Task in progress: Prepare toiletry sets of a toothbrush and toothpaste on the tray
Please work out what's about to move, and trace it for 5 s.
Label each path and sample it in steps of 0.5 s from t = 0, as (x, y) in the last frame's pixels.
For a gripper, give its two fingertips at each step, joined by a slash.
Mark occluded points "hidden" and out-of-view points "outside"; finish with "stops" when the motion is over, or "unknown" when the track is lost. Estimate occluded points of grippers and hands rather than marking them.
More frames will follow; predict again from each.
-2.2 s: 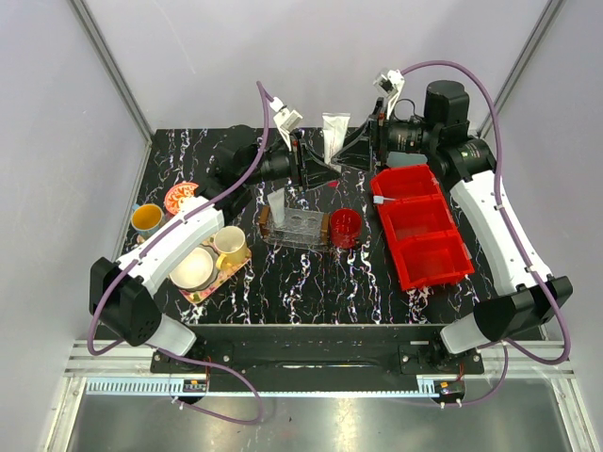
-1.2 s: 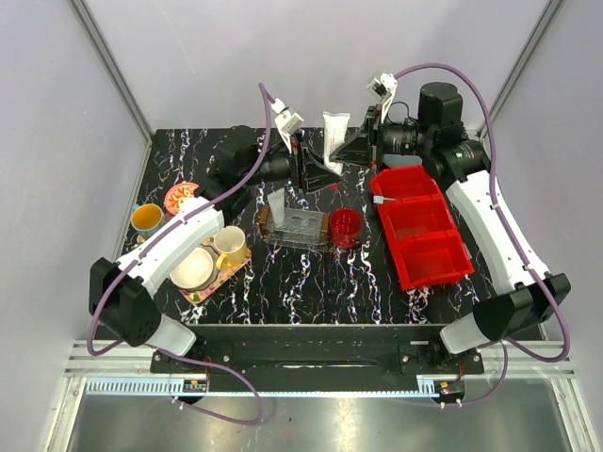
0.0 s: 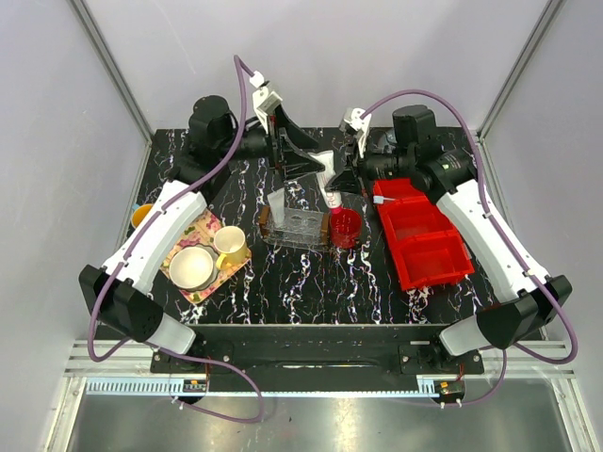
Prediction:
white toothpaste tube with red cap: (328, 180) (327, 185) (327, 188) (321, 187) (315, 185) (298, 195) (297, 199) (295, 200) (294, 202) stops
robot's left gripper: (319, 144)/(326, 165) (324, 159)/(327, 172) (324, 167)/(325, 172) (327, 172)/(327, 176) (319, 166)/(320, 169) (299, 180)/(300, 181) (298, 184)/(299, 185) (294, 187)/(295, 188) (294, 190)/(295, 190) stops
robot's right gripper: (327, 187)/(327, 186) (325, 191)/(326, 190) (325, 195)/(325, 194) (325, 200)/(327, 193) (325, 201)/(334, 183) (338, 198)/(350, 180) (342, 203)/(354, 186) stops

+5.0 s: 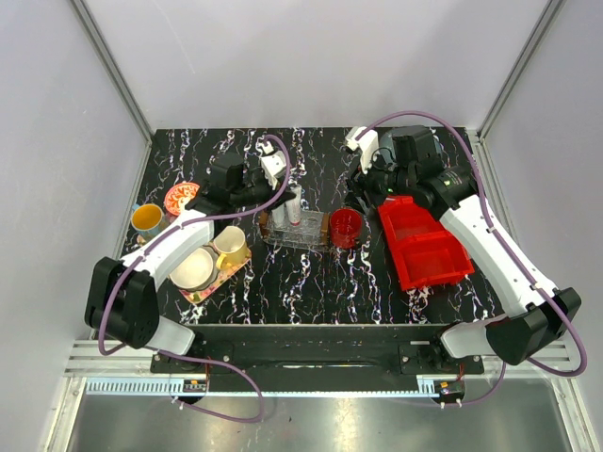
robot's left gripper: (295, 193)/(295, 194) (295, 194)/(296, 195) (296, 194)/(297, 195) (296, 196)/(297, 197) (296, 197)/(297, 198) (296, 200)/(297, 201) (296, 201)/(297, 202) (295, 200)/(297, 203) (292, 198)/(296, 205) (283, 178)/(294, 195) (267, 169)/(285, 192)
robot's right gripper: (343, 202)/(355, 186) (343, 202)/(355, 186) (343, 202)/(355, 186) (343, 202)/(355, 185) (343, 202)/(355, 185) (343, 202)/(355, 186) (343, 202)/(355, 186) (343, 202)/(355, 186) (343, 202)/(355, 186) (348, 197)/(361, 181) (376, 193)/(390, 179)

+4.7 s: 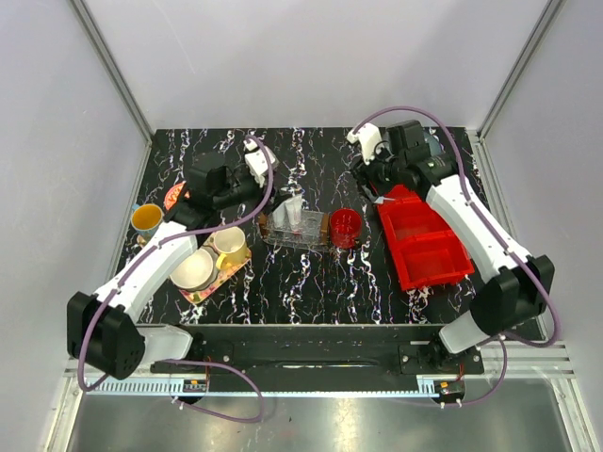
light blue toothbrush: (387, 200) (387, 200) (387, 200) (387, 200) (387, 199) (388, 197) (391, 192) (395, 184) (383, 162) (355, 159) (341, 172)
robot's left gripper: (276, 172)/(291, 193) (264, 171)/(282, 194) (262, 171)/(280, 194) (261, 171)/(280, 194) (260, 171)/(279, 194) (259, 171)/(278, 193) (260, 171)/(279, 194) (261, 170)/(280, 192) (269, 159)/(287, 180) (301, 149)/(314, 169) (324, 151)/(334, 172)
robot's right gripper: (359, 192)/(373, 178) (376, 201)/(389, 185) (376, 206)/(387, 189) (376, 207)/(385, 191) (377, 205)/(383, 193) (379, 201)/(382, 193) (380, 194)/(383, 188) (378, 175)/(381, 169) (371, 144)/(376, 137) (352, 143)/(355, 136) (340, 156)/(342, 150)

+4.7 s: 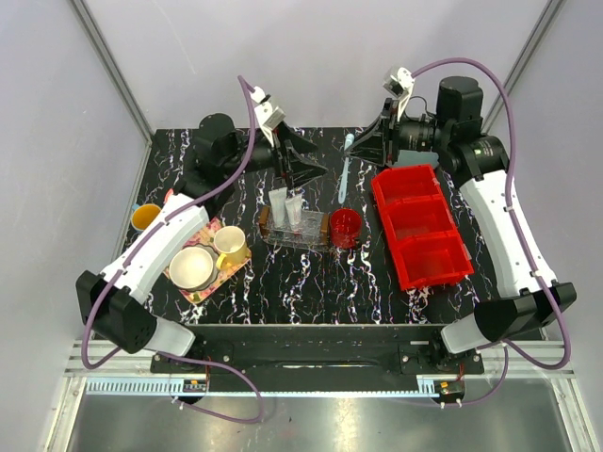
light blue toothbrush: (345, 169) (337, 175) (334, 178) (334, 179) (332, 179) (323, 181) (312, 187) (309, 191) (310, 195) (310, 198) (311, 203)
robot's left gripper: (318, 147)/(328, 168) (330, 155)/(337, 175) (336, 162)/(339, 172) (339, 170)/(340, 172) (339, 172)/(339, 173) (328, 173)/(329, 174) (313, 182)/(314, 183) (307, 184)/(308, 185) (311, 188)/(312, 189) (312, 193)/(313, 194) (313, 196)/(314, 197)
robot's right gripper: (344, 153)/(347, 147) (337, 158)/(339, 152) (333, 163)/(334, 157) (332, 164)/(333, 158) (331, 167)/(333, 159) (330, 181)/(342, 157) (349, 174)/(370, 148) (349, 178)/(369, 155) (349, 180)/(369, 158) stops

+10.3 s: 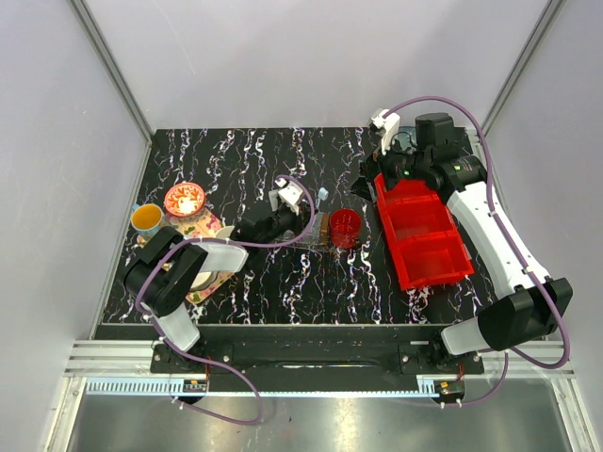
robot's left gripper: (315, 207)/(317, 210) (314, 206)/(319, 211) (313, 205)/(320, 212) (312, 205)/(321, 212) (312, 206)/(320, 213) (312, 203)/(320, 210) (311, 205)/(320, 213) (311, 203)/(320, 211) (305, 202)/(315, 212) (283, 173)/(301, 188) (226, 144)/(254, 155)
robot's right gripper: (349, 190)/(367, 168) (349, 190)/(367, 168) (349, 190)/(367, 168) (349, 190)/(367, 168) (349, 190)/(367, 168) (349, 190)/(367, 168) (349, 190)/(367, 168) (349, 190)/(367, 168) (349, 190)/(368, 168) (357, 179)/(381, 158) (377, 156)/(410, 139)

